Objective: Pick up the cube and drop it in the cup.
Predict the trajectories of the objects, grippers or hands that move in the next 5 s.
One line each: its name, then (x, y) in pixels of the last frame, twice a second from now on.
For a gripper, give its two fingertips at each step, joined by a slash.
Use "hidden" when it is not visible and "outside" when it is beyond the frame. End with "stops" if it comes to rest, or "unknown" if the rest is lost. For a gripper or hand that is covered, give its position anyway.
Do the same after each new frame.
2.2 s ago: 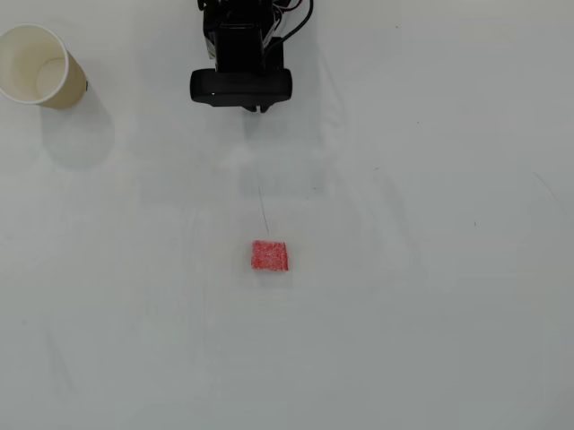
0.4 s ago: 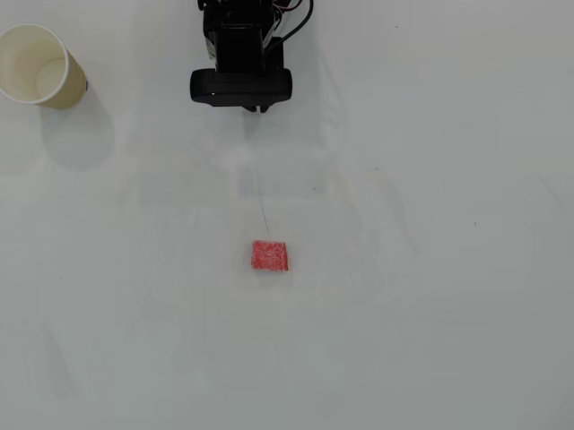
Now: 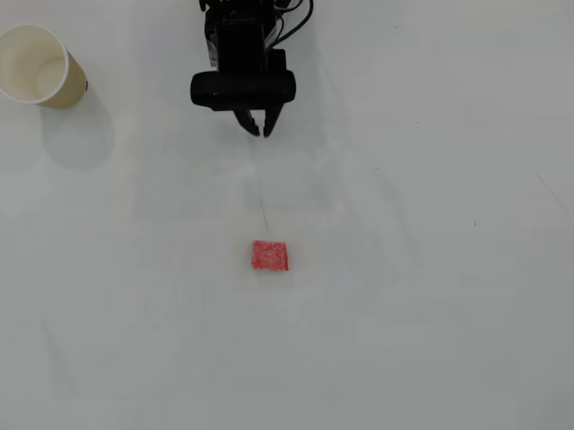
gripper: (263, 135)/(263, 135) (260, 171)/(260, 171) (261, 176)/(260, 176) (262, 177)/(262, 177) (271, 179)/(240, 182) (271, 174)/(215, 178) (277, 171)/(221, 177) (285, 168)/(229, 177) (288, 186)/(231, 195) (292, 210)/(235, 219) (303, 237)/(248, 248)

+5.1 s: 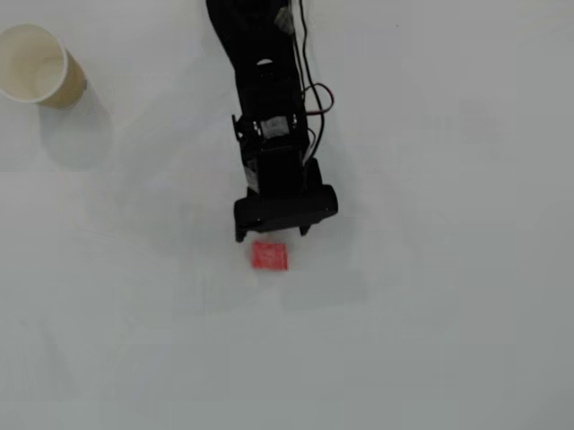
red foam cube: (269, 255) (268, 256) (267, 256) (267, 256) (269, 258) (268, 259) (256, 260) (207, 232) (106, 178) (37, 117) (12, 56)
gripper: (304, 243)/(249, 253) (296, 257)/(241, 266) (287, 264)/(232, 271) (293, 264)/(238, 271) (290, 265)/(256, 270) (285, 268)/(261, 270) (280, 283)/(254, 286) (240, 253)/(211, 252) (119, 209)/(90, 196) (42, 149)/(19, 128) outside

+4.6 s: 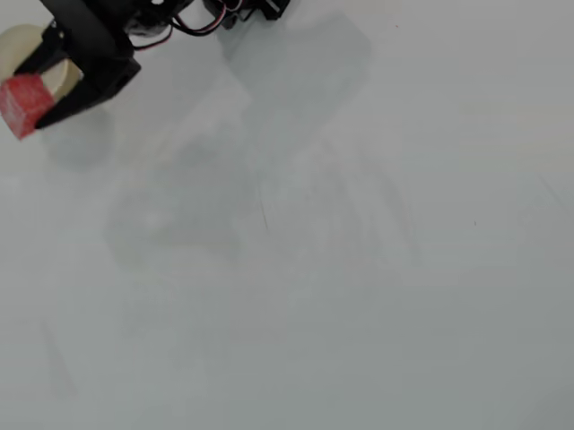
red foam cube: (26, 105) (8, 44) (13, 46) (18, 48) (25, 52) (33, 60) (42, 68) (49, 75) stops
gripper: (28, 135)/(6, 114) outside (18, 64)/(6, 41) (32, 68)/(20, 46) (12, 69)/outside (28, 69)/(17, 47) (29, 70)/(12, 37) (33, 72)/(0, 10) (43, 93)/(3, 31) (91, 168)/(80, 160) (234, 179)/(234, 179)

